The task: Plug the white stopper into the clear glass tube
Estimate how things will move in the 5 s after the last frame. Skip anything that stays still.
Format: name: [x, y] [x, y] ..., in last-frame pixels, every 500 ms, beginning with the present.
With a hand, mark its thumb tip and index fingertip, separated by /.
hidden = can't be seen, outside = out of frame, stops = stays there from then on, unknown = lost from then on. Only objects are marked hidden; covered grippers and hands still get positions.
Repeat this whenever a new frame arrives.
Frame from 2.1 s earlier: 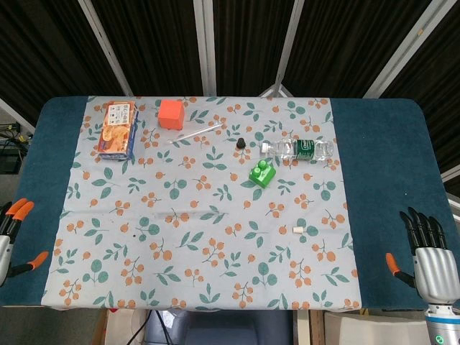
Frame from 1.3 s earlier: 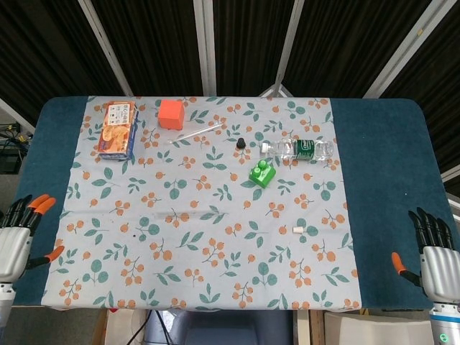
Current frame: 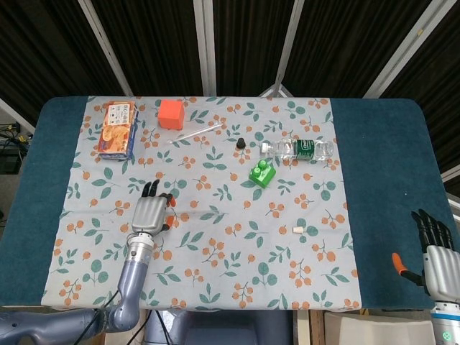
clear glass tube: [191, 214] [191, 214] [191, 213] [188, 206] [184, 192] [182, 183] [180, 182] [178, 182] [175, 177] [172, 176] [169, 175]
left robot hand: [171, 218]/[173, 205] [182, 220]/[183, 210] [181, 218]/[183, 210] [182, 211]/[184, 202] [181, 196]/[184, 186] [177, 188]/[180, 178] [175, 186]/[179, 176] [174, 185]/[178, 176] [172, 182]/[175, 172] [169, 181]/[172, 171] [166, 180]/[170, 170]
right robot hand: [395, 254]/[413, 213] [393, 254]/[411, 213] [393, 255]/[411, 213] [389, 253]/[406, 211] [368, 244]/[377, 208] [336, 235]/[334, 212] [315, 239]/[312, 222] [304, 237]/[303, 223] [298, 233]/[297, 219] [302, 236]/[301, 222] [302, 238]/[300, 225]

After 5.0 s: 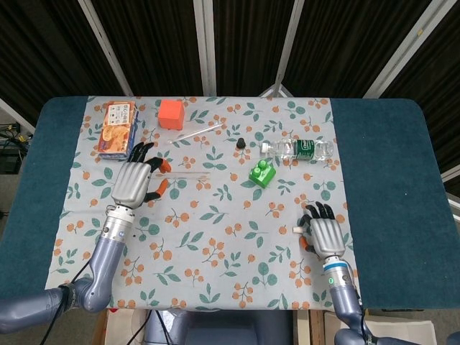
clear glass tube: [169, 175] [169, 175] [170, 173] [171, 173] [172, 174] [174, 176] [189, 179] [208, 180] [216, 185] [218, 186] [222, 188]
white stopper: [298, 230] [298, 230] [298, 230] [298, 230] [297, 230] [298, 226] [301, 207] [300, 185] hidden [272, 180] [268, 182]
left robot hand: [166, 180]/[170, 170] [165, 180]/[169, 170] [166, 178]/[170, 168] [166, 178]/[170, 168] [167, 179]/[170, 169] [170, 181]/[173, 171] [187, 184]/[189, 174] [206, 186]/[208, 177] [213, 190]/[215, 181] [217, 192]/[218, 183] [220, 194]/[221, 185]
right robot hand: [302, 238]/[300, 225] [300, 237]/[299, 225] [299, 237]/[298, 226] [299, 235]/[299, 226] [299, 234]/[300, 226] [299, 230]/[301, 222] [302, 212]/[303, 203] [303, 190]/[303, 181] [282, 183]/[278, 168] [275, 185]/[270, 172] [272, 187]/[267, 174]

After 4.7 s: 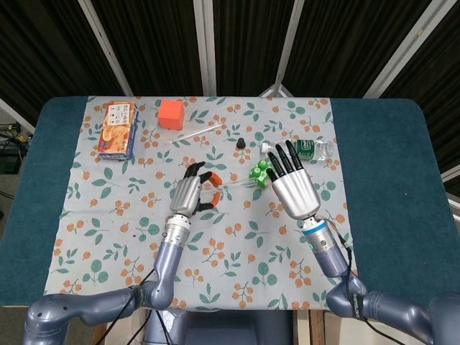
clear glass tube: [221, 187] [223, 189] [225, 191] [227, 191] [227, 191] [227, 192] [227, 192] [228, 192] [229, 191] [225, 189] [216, 187]
white stopper: [270, 182] [267, 183] [265, 183] [264, 184] [264, 185] [262, 185] [261, 186] [261, 186] [263, 185] [261, 182] [251, 180]
left robot hand: [218, 193]/[220, 184] [221, 195]/[222, 186] [223, 196]/[225, 188] [225, 197]/[227, 189] [226, 198]/[227, 189] [226, 198]/[228, 190] [226, 198]/[228, 190] [228, 198]/[229, 190] [229, 198]/[230, 189] [225, 195]/[227, 186] [215, 193]/[217, 184]
right robot hand: [274, 186]/[269, 173] [271, 187]/[266, 175] [270, 188]/[265, 175] [270, 188]/[265, 176] [270, 188]/[264, 176] [267, 190]/[262, 177] [265, 190]/[259, 178] [265, 190]/[259, 178] [267, 190]/[257, 172] [270, 189]/[260, 168] [279, 186]/[270, 162]

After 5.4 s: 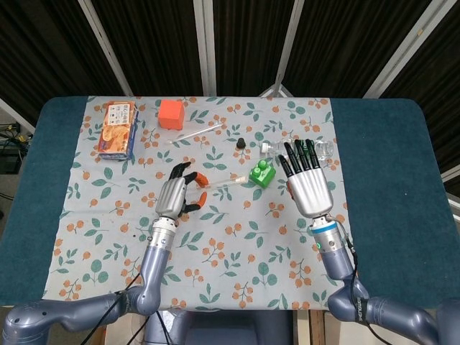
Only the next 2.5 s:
clear glass tube: [208, 186] [196, 197] [194, 208] [195, 212] stops
white stopper: [241, 180] [229, 195] [228, 208] [229, 213] stops
left robot hand: [205, 193]/[206, 184] [193, 204]/[195, 195] [191, 213]/[193, 205] [191, 216]/[193, 206] [189, 218]/[192, 205] [184, 208]/[184, 184]
right robot hand: [288, 183]/[280, 156] [295, 175]/[289, 149] [296, 175]/[290, 148] [295, 176]/[289, 149] [294, 179]/[287, 152] [302, 181]/[299, 152]

